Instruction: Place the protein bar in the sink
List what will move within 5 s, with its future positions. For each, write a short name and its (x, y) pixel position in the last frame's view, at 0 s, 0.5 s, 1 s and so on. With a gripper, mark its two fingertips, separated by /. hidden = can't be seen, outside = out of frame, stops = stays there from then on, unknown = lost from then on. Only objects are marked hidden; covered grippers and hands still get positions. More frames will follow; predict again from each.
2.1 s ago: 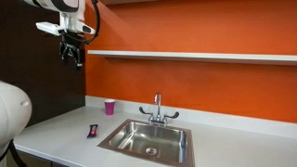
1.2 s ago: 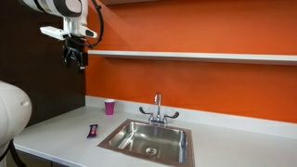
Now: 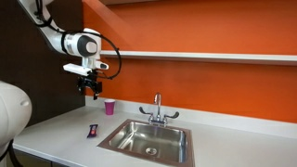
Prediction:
gripper: (96, 99)/(83, 95) (97, 110)/(85, 107) (95, 120)/(82, 117) (92, 126)/(79, 123) (94, 126)/(81, 123) (95, 126)/(81, 123) (97, 126)/(82, 124) (98, 126)/(83, 125) (100, 123)/(85, 123) (100, 126)/(85, 126) (100, 128)/(85, 128)

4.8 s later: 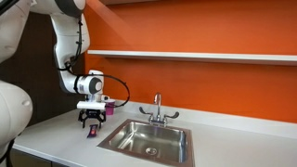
purple protein bar: (93, 131) (93, 131) (93, 131) (93, 131) (93, 131) (94, 129) (96, 121) (98, 113) (107, 117) (117, 121) (126, 125)
gripper: (100, 127)/(85, 127) (100, 130)/(85, 130) (100, 131)/(84, 131) (99, 131)/(85, 132) (97, 131)/(91, 132) (97, 131)/(91, 131) (99, 121)/(94, 121) (102, 113)/(97, 113) (109, 116)/(105, 115) (120, 121)/(116, 119) (131, 125)/(127, 123)

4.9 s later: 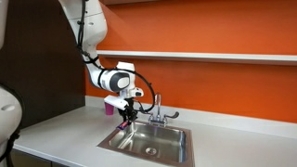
purple protein bar: (125, 124) (130, 131) (133, 137) (134, 142) (134, 146) (133, 148) (133, 150) (133, 151) (134, 152) stops
gripper: (130, 124)/(125, 123) (136, 131)/(132, 129) (139, 138)/(135, 135) (139, 143)/(135, 141) (137, 148)/(134, 145) (136, 151)/(132, 148) (136, 153)/(132, 150) (135, 154)/(131, 151) (135, 155)/(131, 152) (139, 153)/(130, 147) (142, 144)/(132, 138)

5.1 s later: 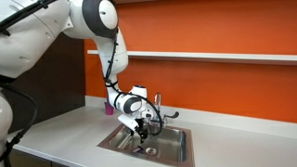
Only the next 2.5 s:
gripper: (142, 143)/(132, 136) (142, 134)/(132, 128) (136, 125)/(125, 120) (126, 118)/(115, 114) (115, 115)/(104, 110) (109, 115)/(98, 109)

